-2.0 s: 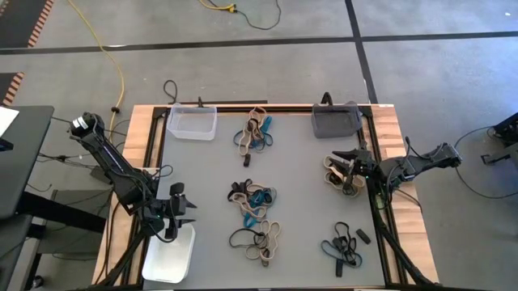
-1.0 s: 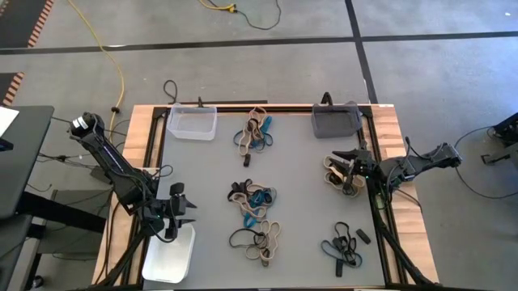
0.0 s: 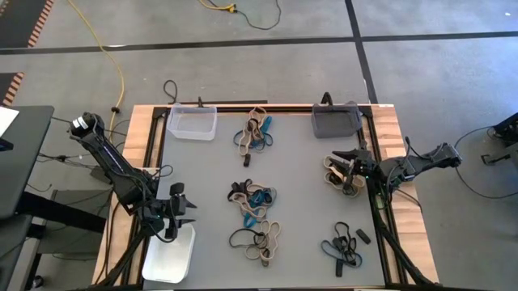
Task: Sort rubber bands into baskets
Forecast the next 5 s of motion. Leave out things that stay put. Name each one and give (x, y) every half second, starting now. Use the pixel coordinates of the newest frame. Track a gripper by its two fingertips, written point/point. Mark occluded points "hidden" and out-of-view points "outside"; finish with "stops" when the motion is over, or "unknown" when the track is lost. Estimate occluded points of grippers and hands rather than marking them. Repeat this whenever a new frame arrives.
tan rubber band: (337, 166) (337, 166) (337, 166) (337, 166) (337, 166) (337, 166) (337, 166) (337, 166) (330, 156) (323, 147) (316, 137)
black rubber band: (342, 175) (342, 175) (342, 175) (342, 175) (342, 175) (342, 175) (342, 175) (342, 175) (329, 167) (317, 160) (305, 153)
robot's right gripper: (330, 159)/(333, 152) (330, 159)/(333, 152) (330, 159)/(333, 153) (333, 160)/(334, 152) (318, 157)/(321, 150) (327, 167)/(330, 161) (327, 170)/(330, 164) (323, 166)/(326, 160) (322, 174)/(325, 169) (316, 156)/(316, 155) (319, 123)/(319, 122)

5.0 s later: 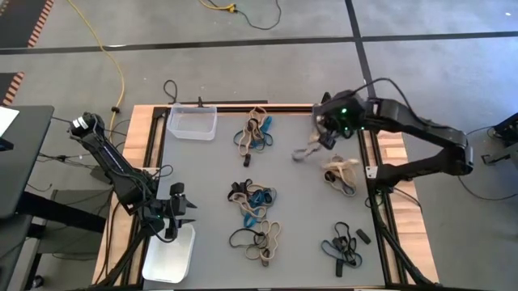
tan rubber band: (316, 137) (319, 120) (326, 114) (331, 117) stops
tan rubber band: (346, 171) (347, 171) (347, 171) (347, 171) (347, 171) (347, 171) (347, 171) (347, 171) (347, 171) (344, 170) (335, 166)
robot's right gripper: (319, 123)/(319, 122) (318, 114)/(319, 114) (333, 97)/(334, 97) (333, 105)/(334, 105) (329, 119)/(333, 115) (335, 134)/(342, 127) (335, 178)/(340, 171) (329, 169)/(332, 163) (329, 167)/(332, 162) (321, 155)/(321, 155) (320, 146)/(320, 146)

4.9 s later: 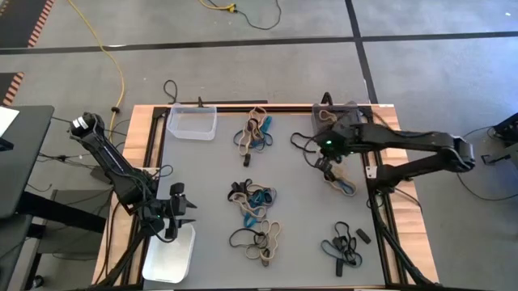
tan rubber band: (335, 164) (323, 146) (313, 159) (314, 161) (317, 158) (319, 144) (325, 116) (333, 119) (329, 121) stops
tan rubber band: (339, 170) (319, 153) (308, 173) (316, 172) (316, 168) (305, 170) stops
robot's right gripper: (319, 150)/(319, 149) (321, 133)/(321, 133) (313, 146)/(313, 145) (311, 155)/(311, 154) (311, 154)/(312, 153) (318, 129)/(318, 129) (329, 104)/(329, 104) (331, 105)/(331, 105) (331, 114)/(334, 112) (320, 131)/(326, 125) (303, 171)/(305, 163)

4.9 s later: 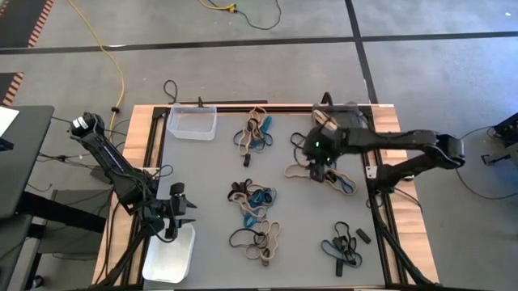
tan rubber band: (302, 171) (302, 171) (302, 171) (304, 164) (309, 146) (324, 123) (336, 116) (339, 120) stops
robot's right gripper: (304, 169)/(306, 161) (305, 171)/(306, 164) (310, 170)/(312, 164) (312, 168)/(312, 167) (310, 144)/(311, 144) (336, 104)/(336, 104) (347, 113)/(350, 112) (343, 117)/(351, 111) (338, 143)/(344, 137) (332, 169)/(337, 161) (344, 181)/(349, 173)

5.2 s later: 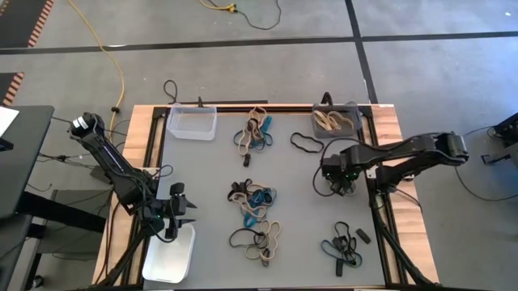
tan rubber band: (340, 183) (340, 183) (340, 183) (336, 183) (331, 160) (338, 130) (340, 117) (336, 120) (334, 122) (334, 122) hidden
robot's right gripper: (345, 181)/(350, 173) (339, 177)/(345, 171) (337, 174)/(338, 173) (331, 166)/(331, 166) (326, 142)/(326, 142) (340, 106)/(341, 105) (347, 99)/(348, 99) (333, 115)/(333, 115) (328, 127)/(329, 126) (323, 128)/(329, 123) (315, 140)/(320, 134)

